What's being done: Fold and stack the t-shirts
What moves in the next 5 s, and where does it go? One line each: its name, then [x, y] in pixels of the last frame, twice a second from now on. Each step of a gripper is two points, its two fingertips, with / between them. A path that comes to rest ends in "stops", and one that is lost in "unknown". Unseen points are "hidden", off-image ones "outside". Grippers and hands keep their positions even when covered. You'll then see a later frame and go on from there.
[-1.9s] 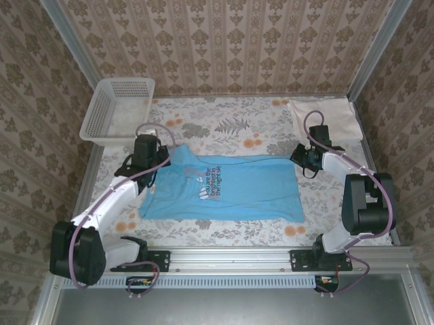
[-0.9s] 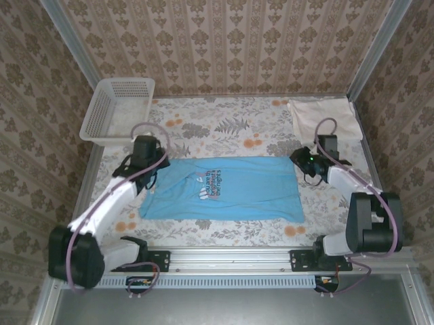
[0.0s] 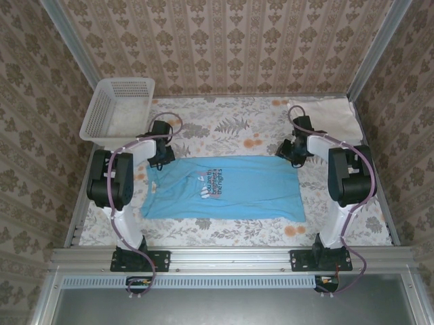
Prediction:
robot's right gripper: [280, 156]/[287, 160] [279, 150]/[290, 157] [198, 147]/[206, 148] [174, 157]/[180, 156] [176, 160]/[182, 159] [179, 161]/[184, 160] [179, 161]/[182, 160] [176, 162]/[182, 160] [179, 162]/[181, 161] [182, 163]/[182, 163] [185, 168]/[186, 168]

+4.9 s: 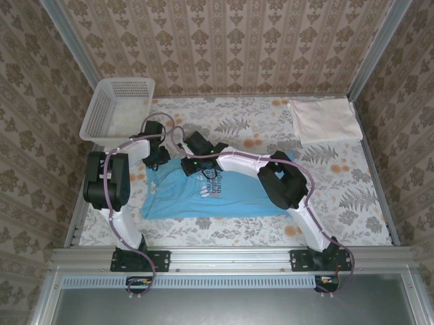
light blue t-shirt: [223, 187] [223, 187] [223, 187] [223, 187] [222, 186] [229, 175] [246, 175] [245, 172] [245, 171] [244, 168] [236, 168]
robot's left gripper: [157, 163]/[161, 162] [157, 163]/[161, 162] [158, 162]/[162, 161] [163, 150]/[172, 147] [170, 174]/[179, 170] [183, 146]/[191, 143] [219, 126]/[230, 125] [193, 128]/[204, 127] [187, 143]/[194, 141] [199, 125]/[206, 124] [202, 120]/[209, 119]
robot's right gripper: [184, 167]/[185, 167] [193, 180]/[193, 180] [207, 190]/[215, 186] [269, 161]/[279, 166] [276, 159]/[285, 163] [277, 169]/[285, 174] [283, 177]/[293, 185] [253, 200]/[262, 202] [250, 223]/[255, 222] [236, 218]/[241, 219] [200, 215]/[204, 218]

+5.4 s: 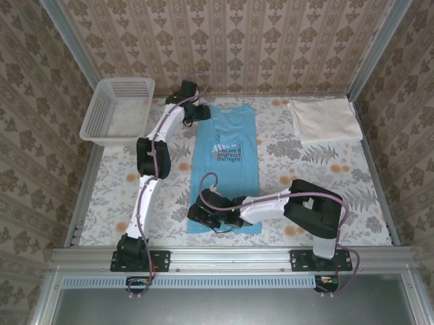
light blue t-shirt: [226, 171] [226, 171] [226, 171] [226, 171] [226, 171] [226, 171] [226, 172] [227, 174] [227, 159] [227, 151] [227, 148]
robot's left gripper: [196, 119]/[207, 117] [188, 111]/[207, 107] [178, 200]/[189, 199] [184, 225]/[193, 223] [187, 226]/[194, 224] [189, 226]/[191, 226] [191, 227]/[191, 227] [190, 228]/[190, 228] [197, 184]/[197, 184] [196, 159]/[196, 159] [197, 148]/[197, 148]
robot's right gripper: [191, 215]/[200, 219] [215, 208]/[228, 210] [263, 219]/[273, 222] [257, 225]/[266, 227] [254, 229]/[263, 231] [257, 230]/[262, 231] [261, 231]/[261, 231] [264, 232]/[264, 233] [261, 195]/[262, 195] [260, 162]/[261, 162] [256, 150]/[256, 150]

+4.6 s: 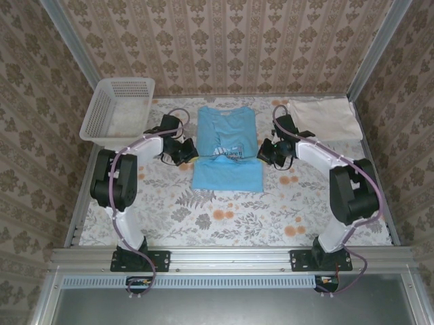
light blue t-shirt: [227, 150] [227, 147] [227, 147] [227, 154] [226, 160] [225, 166] [220, 169] [214, 172] [212, 173] stops
robot's left gripper: [197, 158]/[197, 158] [196, 148]/[196, 148] [184, 147]/[194, 139] [217, 160]/[222, 159] [210, 179]/[215, 179] [207, 204]/[213, 204] [204, 180]/[212, 180] [206, 181]/[211, 180] [197, 171]/[210, 168] [181, 178]/[187, 176] [179, 182]/[191, 178]
robot's right gripper: [259, 159]/[259, 159] [256, 149]/[257, 149] [259, 139]/[268, 146] [246, 167]/[249, 169] [240, 183]/[243, 184] [246, 204]/[251, 205] [246, 190]/[251, 192] [239, 178]/[243, 180] [238, 173]/[247, 178] [247, 194]/[256, 199] [249, 203]/[259, 207]

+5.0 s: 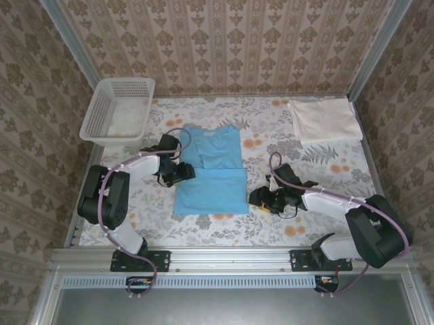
light blue t-shirt: [211, 173] [211, 173] [210, 173] [210, 173] [215, 179] [220, 185] [223, 181] [221, 166] [219, 159] [218, 160] [217, 164]
robot's left gripper: [179, 182]/[191, 178] [165, 191]/[180, 187] [171, 215]/[182, 210] [173, 213]/[178, 211] [176, 212]/[176, 212] [183, 226]/[183, 226] [190, 209]/[190, 209] [192, 159]/[192, 159] [184, 139]/[191, 129] [198, 135]/[206, 130] [206, 171]/[213, 169]
robot's right gripper: [249, 202]/[259, 207] [245, 210]/[255, 214] [240, 210]/[249, 213] [244, 211]/[248, 213] [243, 211]/[244, 211] [259, 228]/[260, 228] [261, 220]/[261, 220] [255, 163]/[256, 164] [251, 129]/[258, 138] [238, 147]/[241, 149] [231, 172]/[232, 173]

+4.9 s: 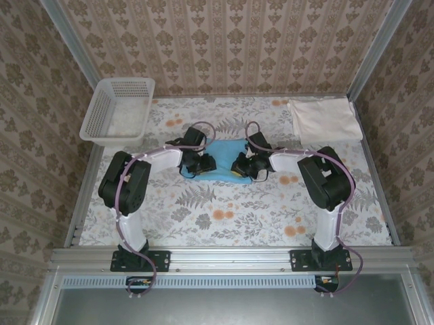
light blue t-shirt: [217, 160] [219, 178] [221, 190] [220, 189] [219, 187] [219, 187] [220, 186] [218, 186] [219, 179] [254, 153] [272, 134]
robot's left gripper: [206, 171]/[213, 169] [209, 194]/[217, 193] [189, 188]/[200, 185] [207, 165]/[211, 164] [193, 166]/[198, 164] [170, 157]/[190, 149] [152, 176]/[175, 170] [143, 188]/[166, 181] [141, 188]/[164, 180] [138, 189]/[160, 180] [137, 189]/[159, 180]
robot's right gripper: [232, 171]/[233, 172] [235, 193]/[237, 193] [248, 189]/[254, 191] [237, 167]/[241, 168] [242, 165]/[246, 167] [253, 160]/[268, 168] [243, 184]/[257, 186] [245, 185]/[251, 185] [242, 175]/[243, 174] [278, 137]/[279, 137] [291, 113]/[292, 113]

